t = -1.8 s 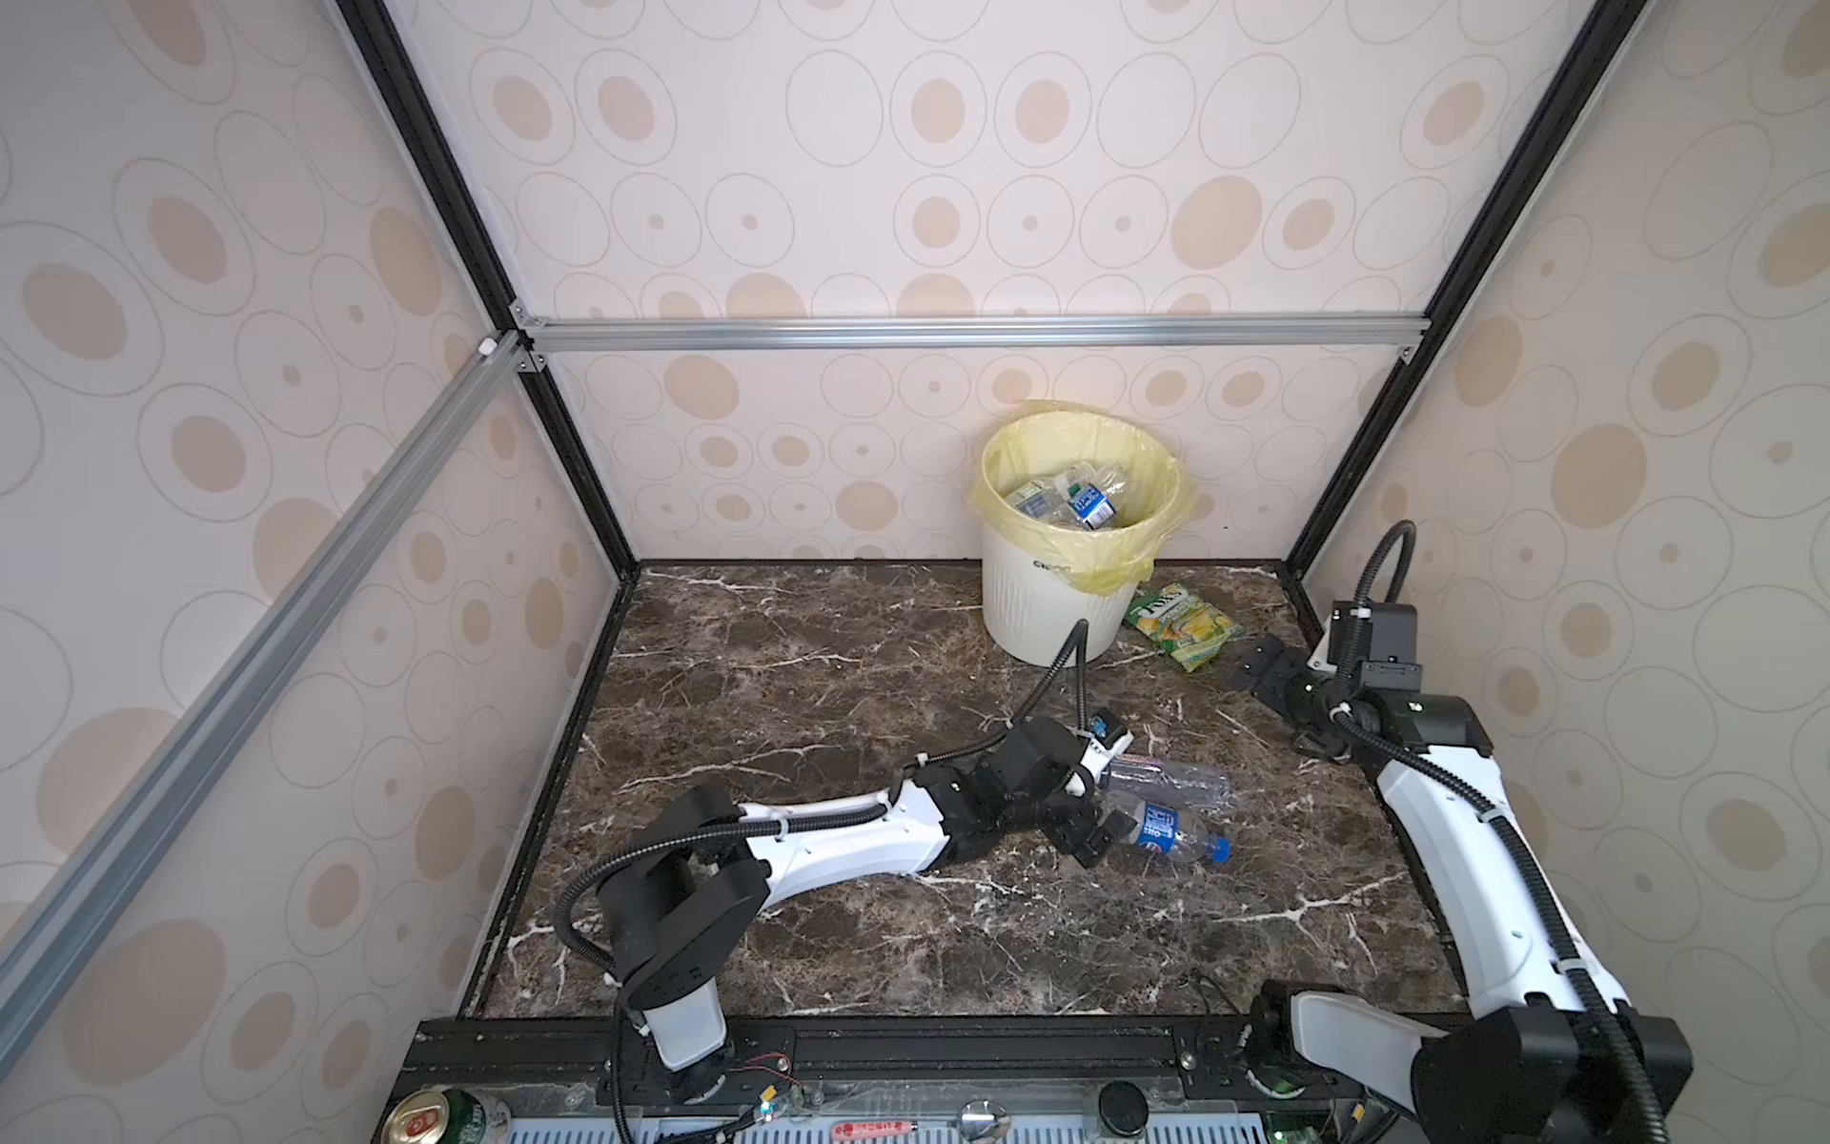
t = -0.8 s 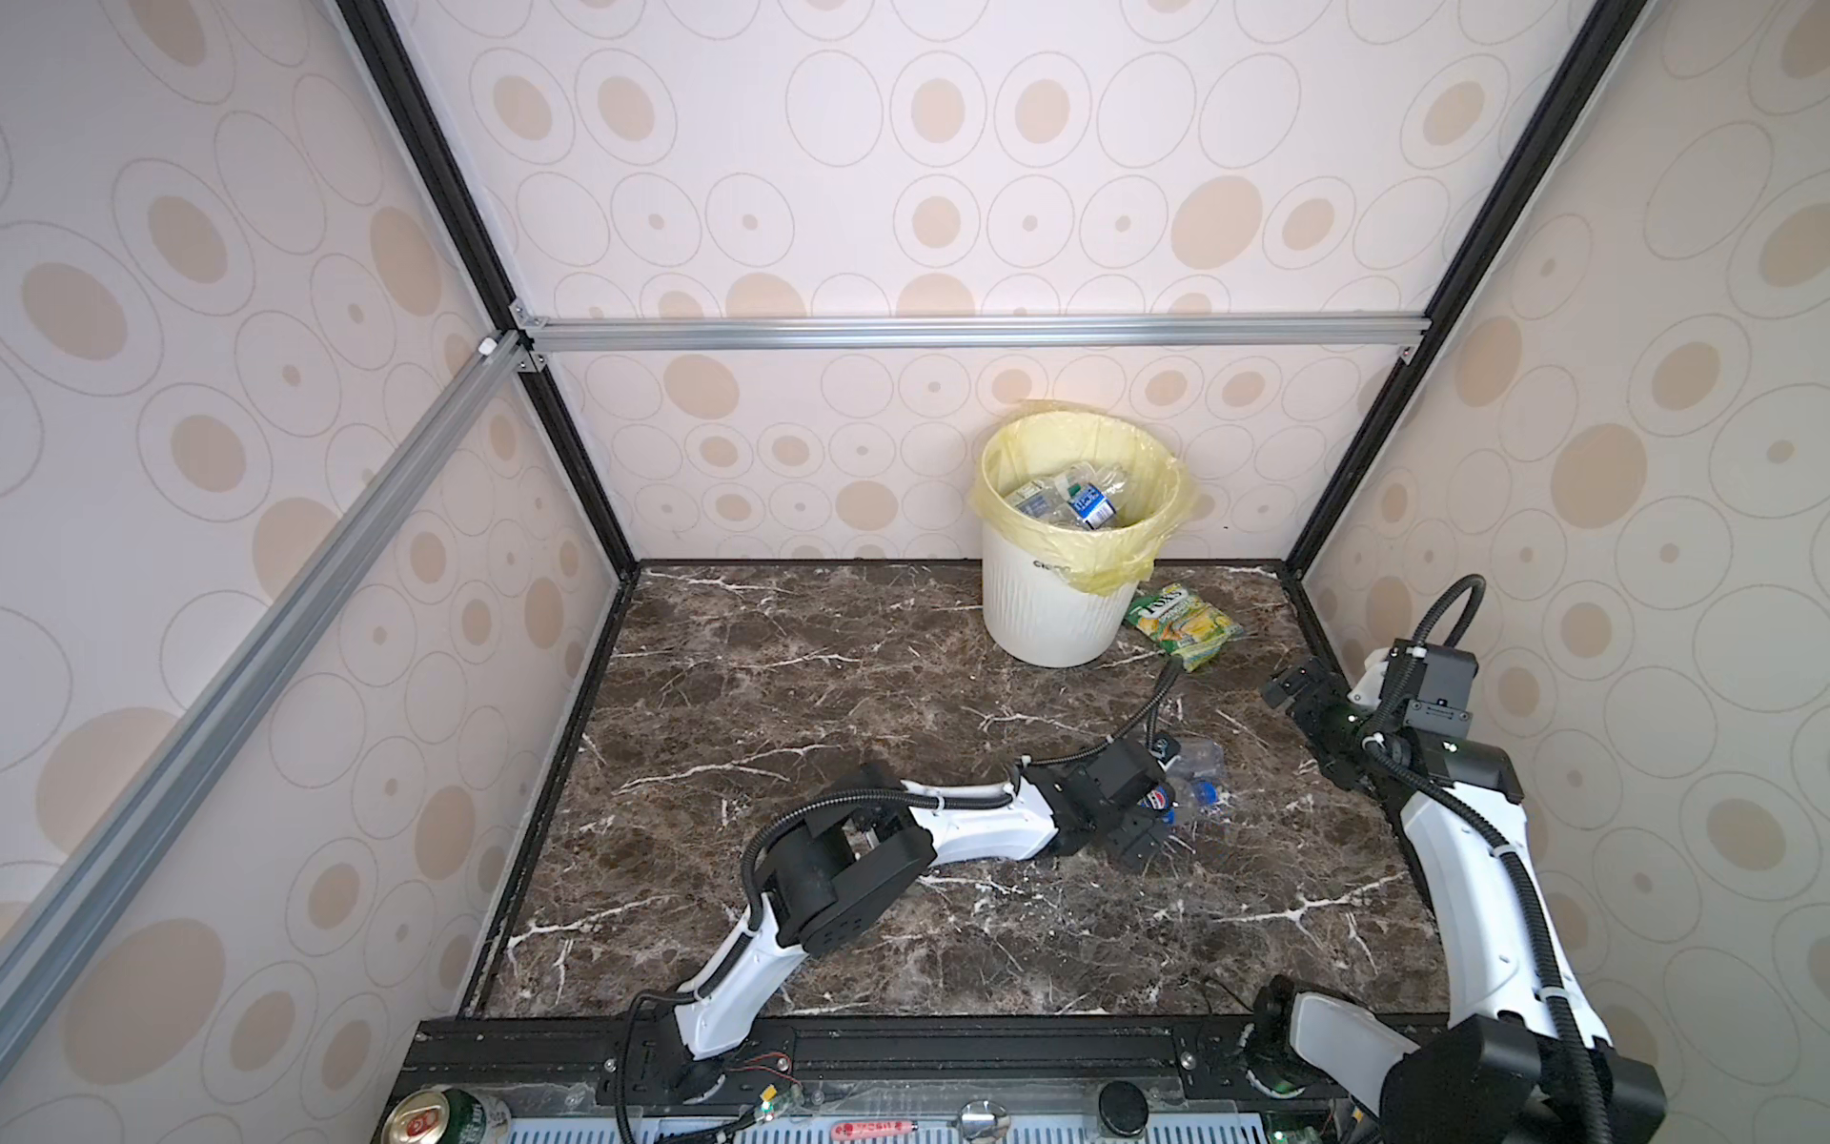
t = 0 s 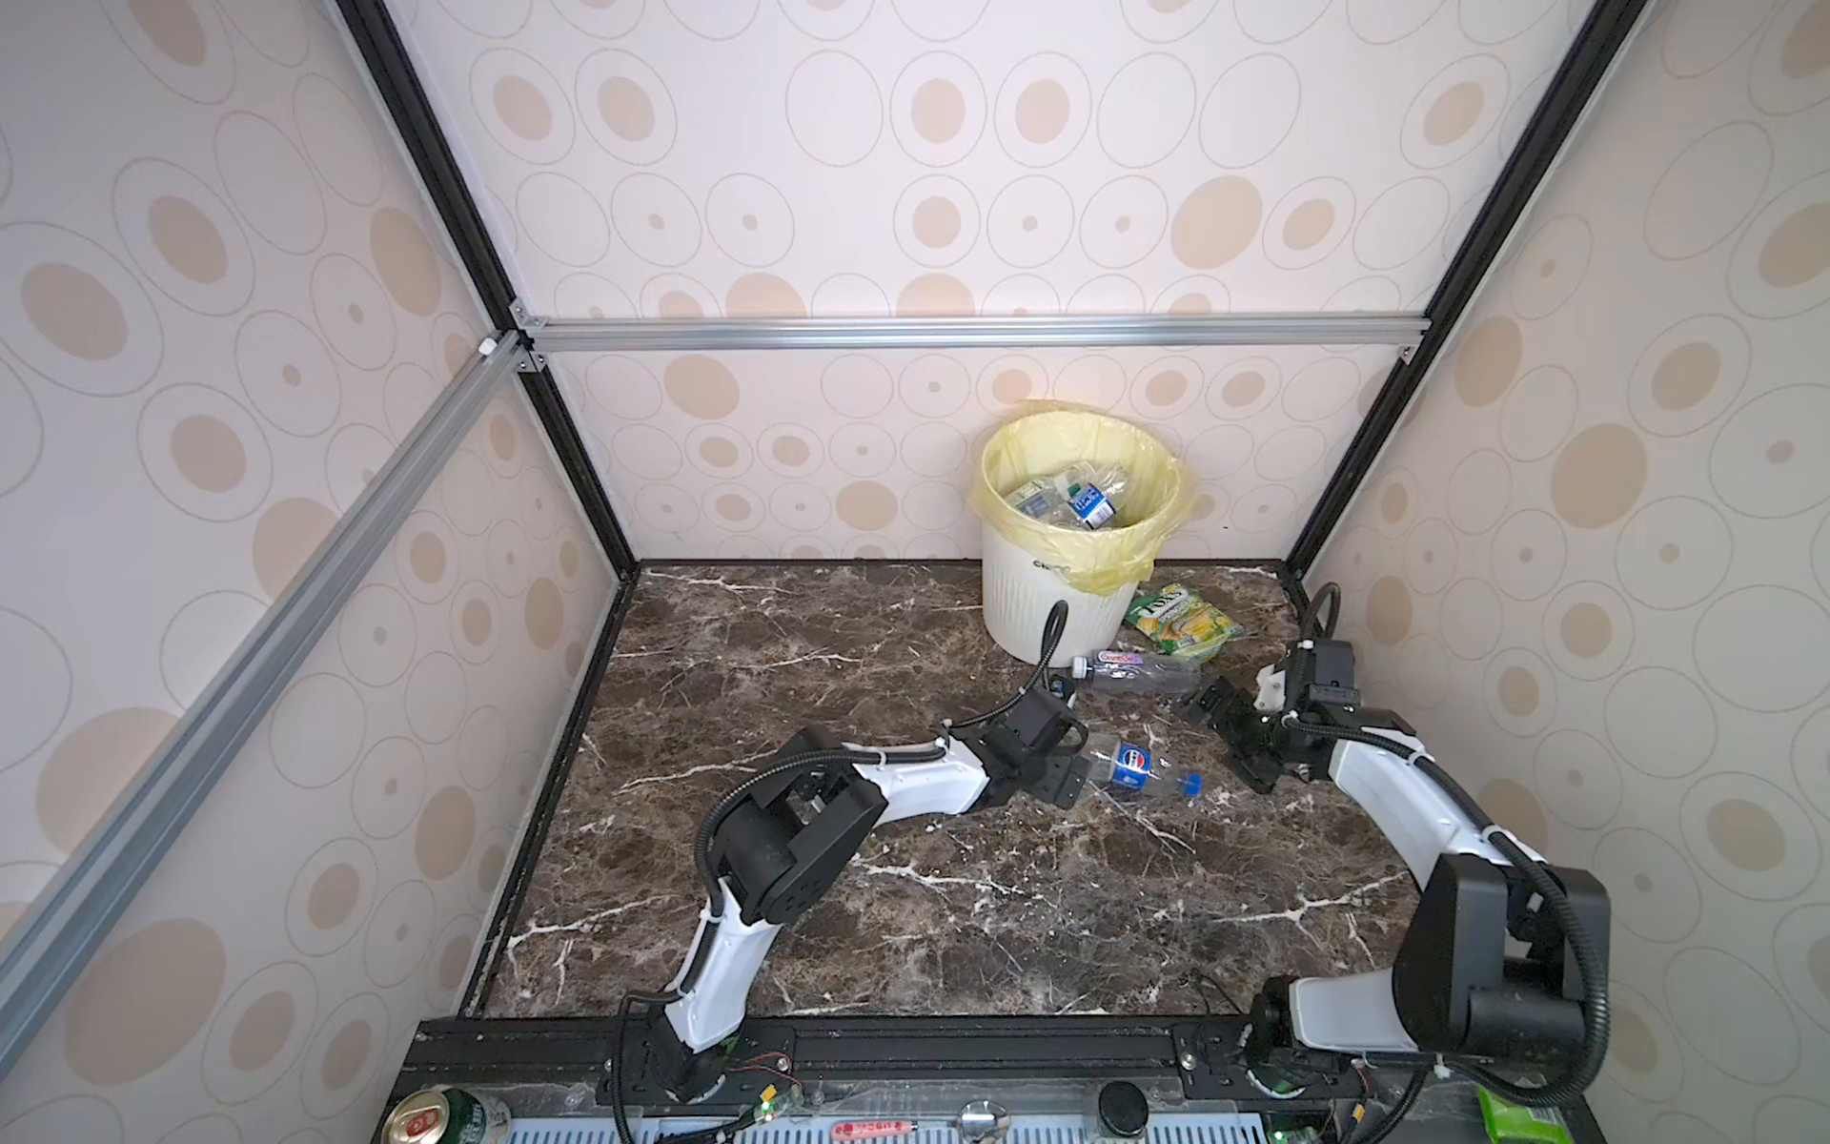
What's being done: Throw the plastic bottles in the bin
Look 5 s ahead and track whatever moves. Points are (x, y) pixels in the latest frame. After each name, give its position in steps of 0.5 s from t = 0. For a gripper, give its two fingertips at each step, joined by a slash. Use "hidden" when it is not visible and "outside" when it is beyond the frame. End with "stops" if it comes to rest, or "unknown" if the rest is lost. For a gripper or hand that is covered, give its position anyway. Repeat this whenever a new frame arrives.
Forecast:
blue-label plastic bottle with blue cap: (1141, 769) (1134, 769) (1107, 765) (1078, 758) (1079, 756) (1079, 753) (1081, 745) (1101, 655) (1148, 469) (1155, 398) (1073, 475)
robot's left gripper: (1018, 739)/(1077, 769) (1020, 734)/(1081, 756) (977, 731)/(1038, 741) (935, 731)/(992, 729) (944, 724)/(997, 720) (944, 724)/(996, 720) (943, 718)/(995, 714) (949, 683)/(1002, 680) (974, 563)/(1030, 567) (980, 530)/(1039, 540) (973, 572)/(1031, 581)
robot's right gripper: (1175, 709)/(1220, 757) (1149, 713)/(1197, 756) (1088, 733)/(1139, 770) (1073, 715)/(1129, 742) (1045, 741)/(1104, 741) (1045, 758)/(1096, 749) (1054, 760)/(1087, 754) (1062, 678)/(1097, 674) (1129, 454)/(1175, 454) (1141, 328)/(1189, 335) (1052, 428)/(1118, 444)

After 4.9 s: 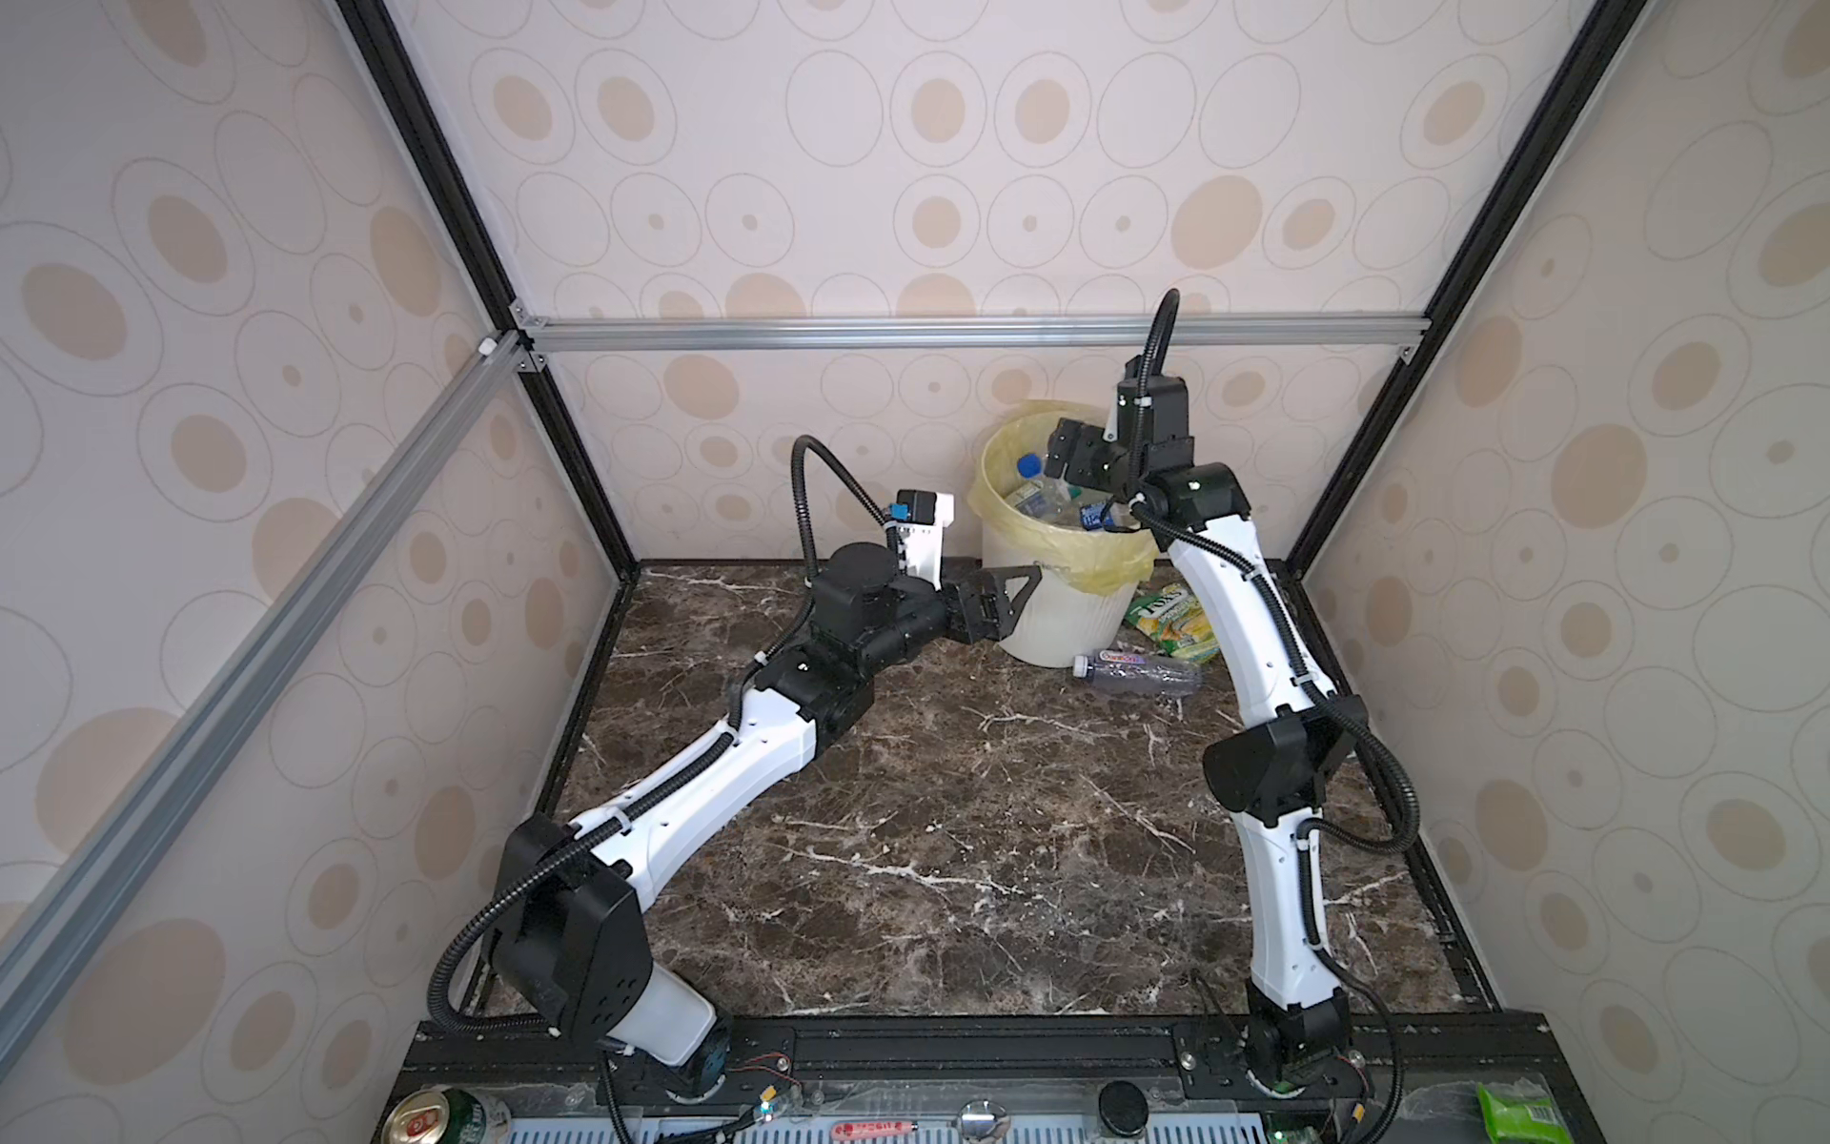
blue-label plastic bottle with blue cap: (1081, 480) (1041, 452) stops
clear plastic bottle with white cap: (1138, 672) (1138, 672) (1138, 672) (1138, 672) (1138, 672) (1138, 672) (1113, 698) (1072, 741) (1048, 753) (1029, 764) (1031, 756)
robot's left gripper: (975, 562)/(1033, 571) (966, 577)/(1025, 586) (968, 598)/(1025, 605) (1002, 651)/(1055, 656) (1011, 682)/(1062, 681) (1012, 689)/(1064, 689) (1013, 689)/(1064, 688) (997, 699)/(1048, 697) (945, 716)/(992, 706) (916, 703)/(962, 691) (912, 705)/(958, 693)
robot's right gripper: (1052, 437)/(1115, 451) (1100, 357)/(1173, 379) (1131, 483)/(1208, 498) (1207, 604)/(1276, 634) (1179, 633)/(1232, 670) (1157, 629)/(1201, 668) (1127, 674)/(1171, 715) (1109, 689)/(1164, 718) (1023, 736)/(1081, 736) (1002, 769)/(1048, 757) (1013, 773)/(1044, 764)

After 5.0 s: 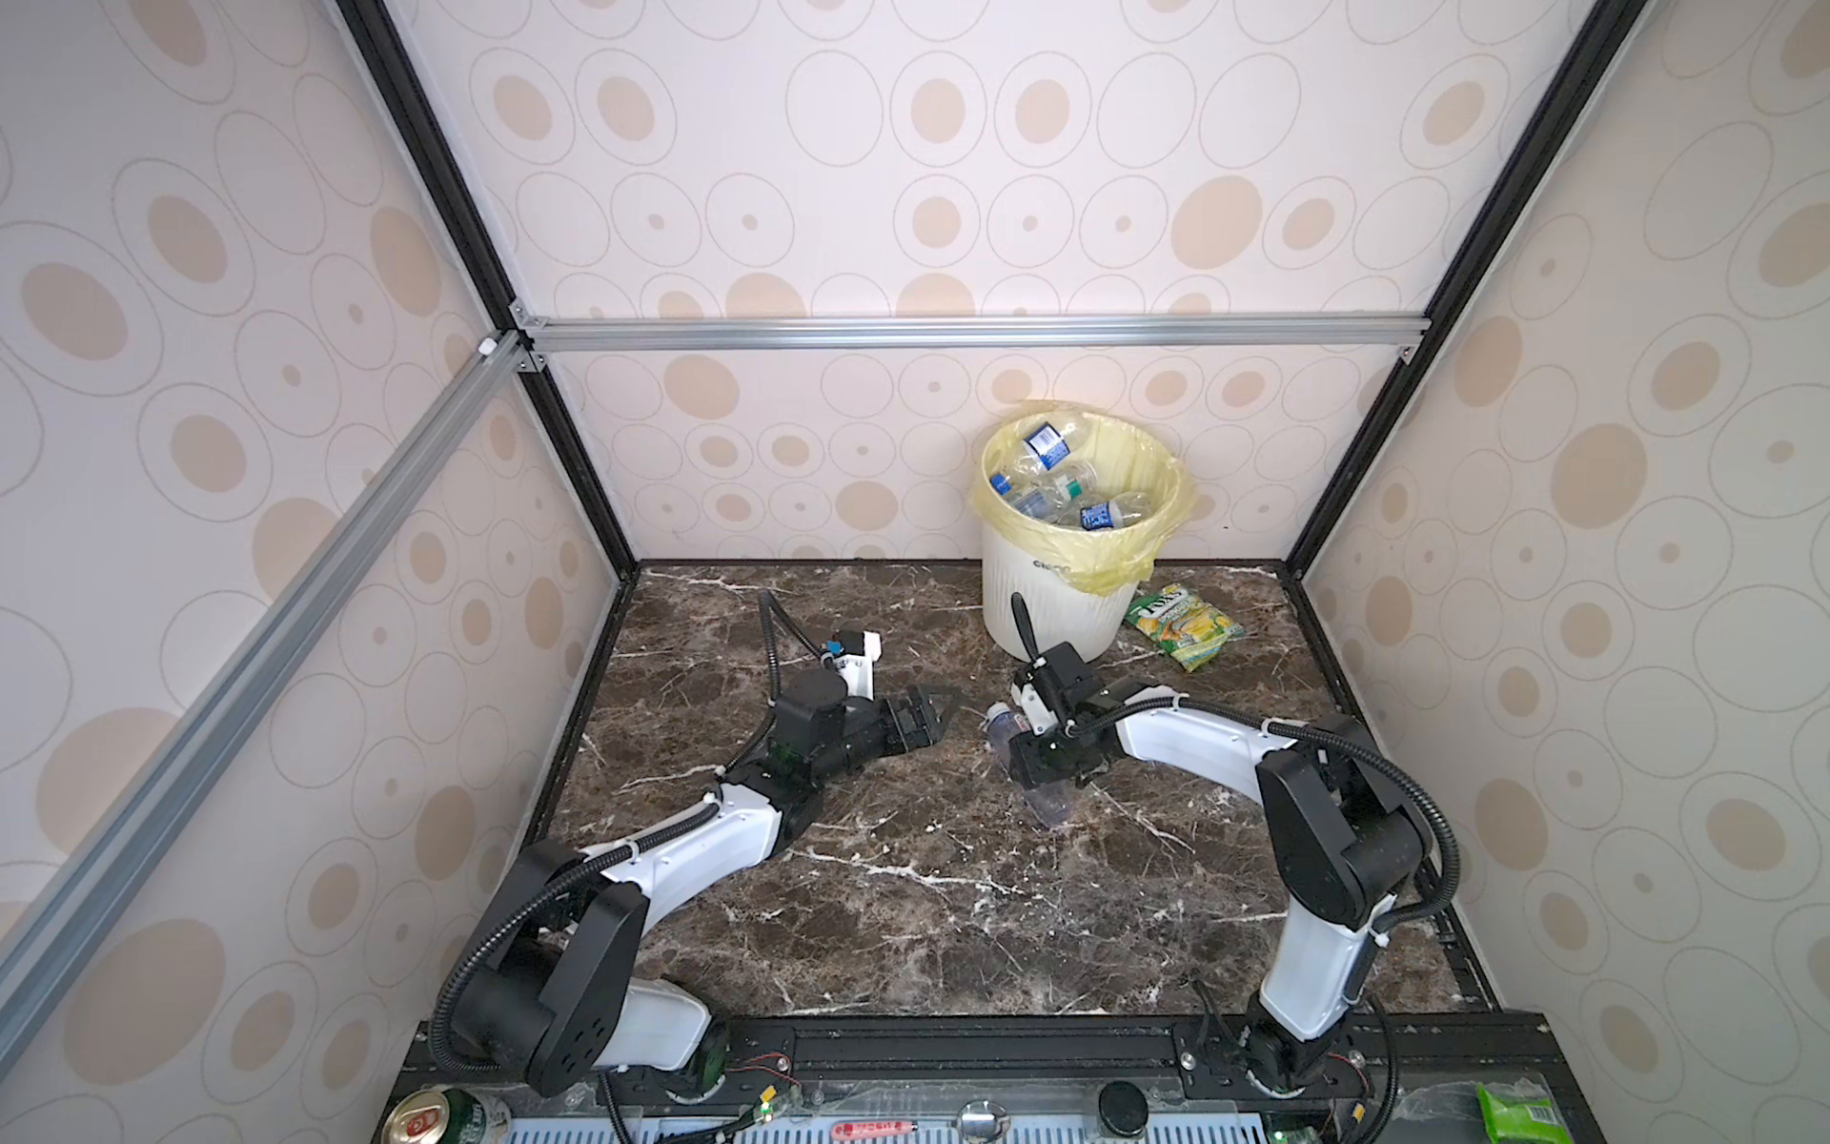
clear plastic bottle with white cap: (1029, 764) (1053, 653) (1102, 524) (1163, 395) (1141, 378) (1105, 480) (1141, 478) stops
robot's left gripper: (911, 705)/(958, 693) (911, 699)/(958, 686) (917, 647)/(964, 637) (923, 587)/(974, 582) (926, 603)/(978, 597) (923, 622)/(975, 616) (919, 620)/(971, 613) (886, 612)/(949, 611) (692, 642)/(769, 625) (635, 717)/(705, 693) (649, 729)/(717, 706)
robot's right gripper: (1013, 773)/(1044, 765) (1018, 709)/(1048, 703) (1091, 521)/(1127, 532) (1155, 390)/(1185, 420) (1097, 353)/(1134, 402) (1114, 348)/(1158, 406) (1100, 365)/(1150, 415) (1111, 422)/(1177, 456) (1191, 605)/(1268, 628) (1193, 686)/(1267, 698) (1195, 701)/(1269, 712)

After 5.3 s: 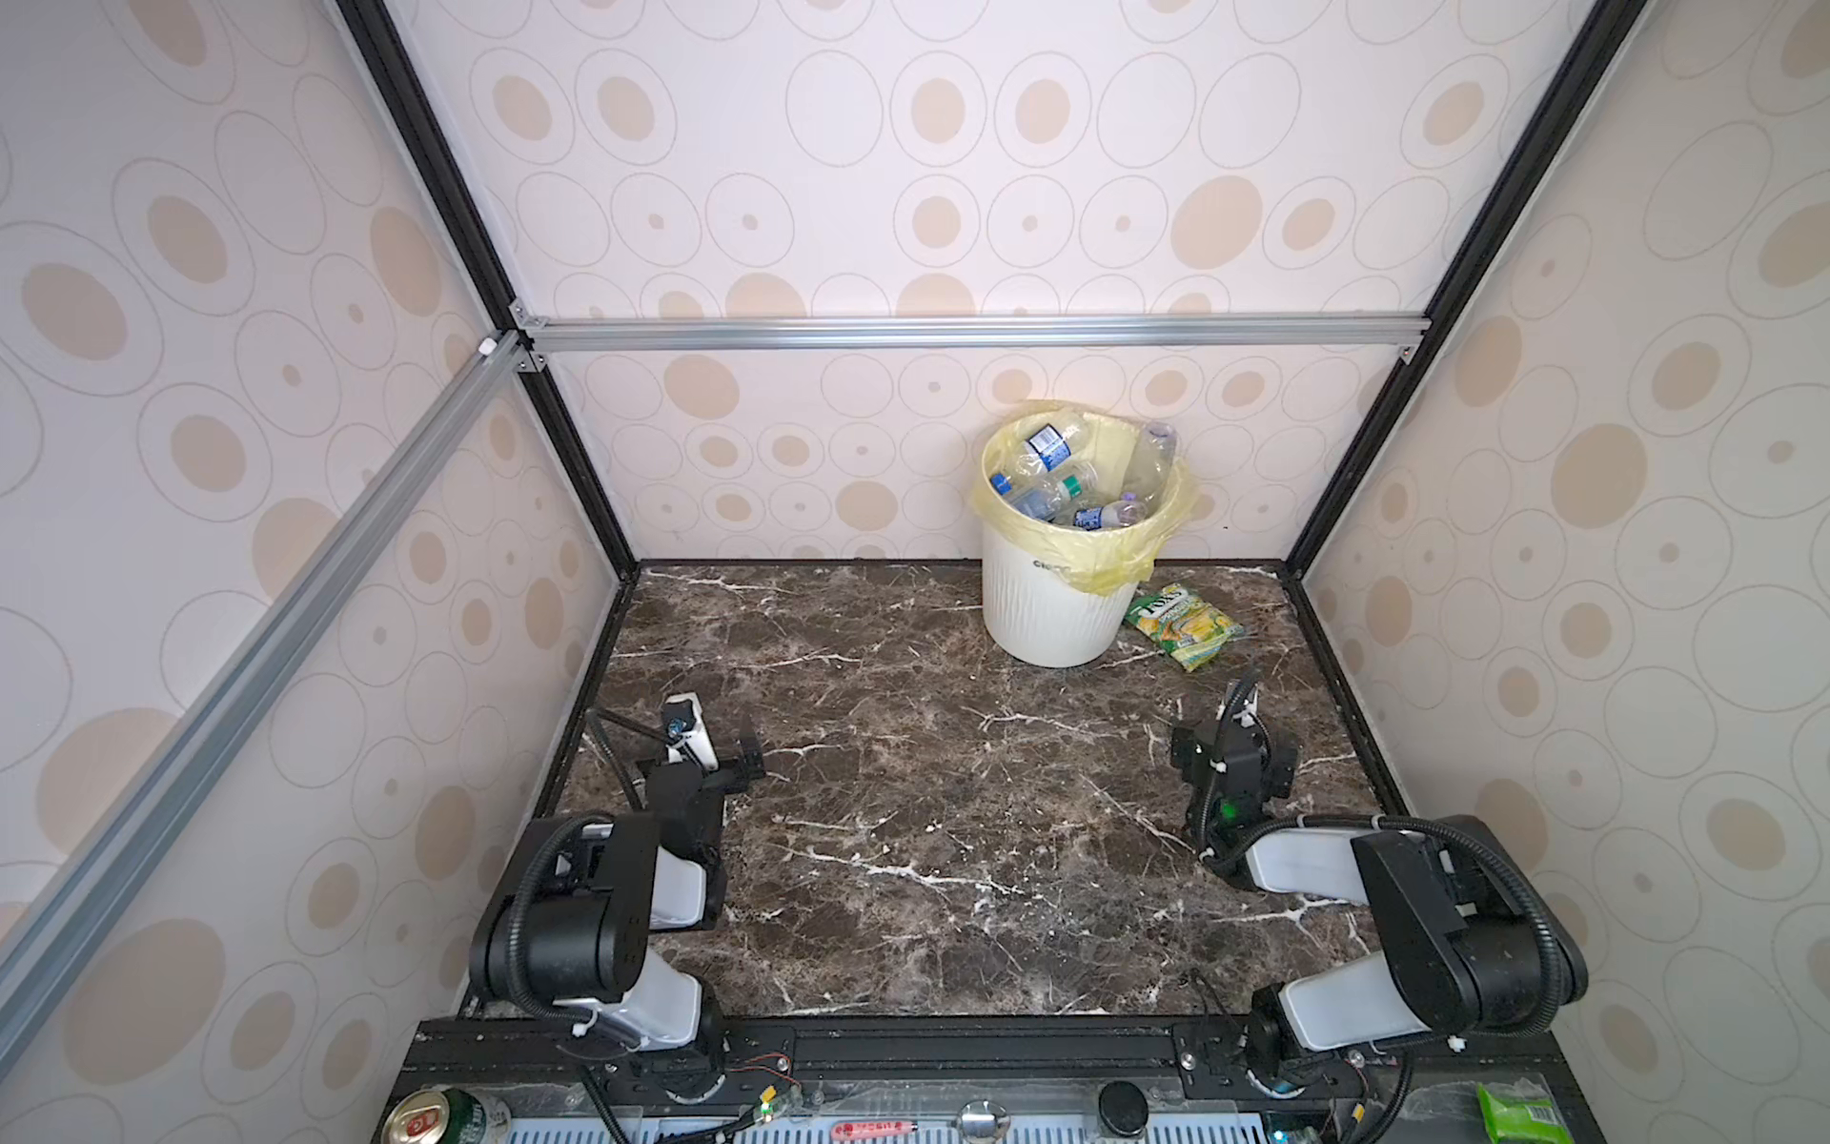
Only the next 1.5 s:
robot's right gripper: (1201, 722)/(1275, 737) (1192, 707)/(1266, 720) (1177, 704)/(1248, 710) (1171, 715)/(1241, 720)

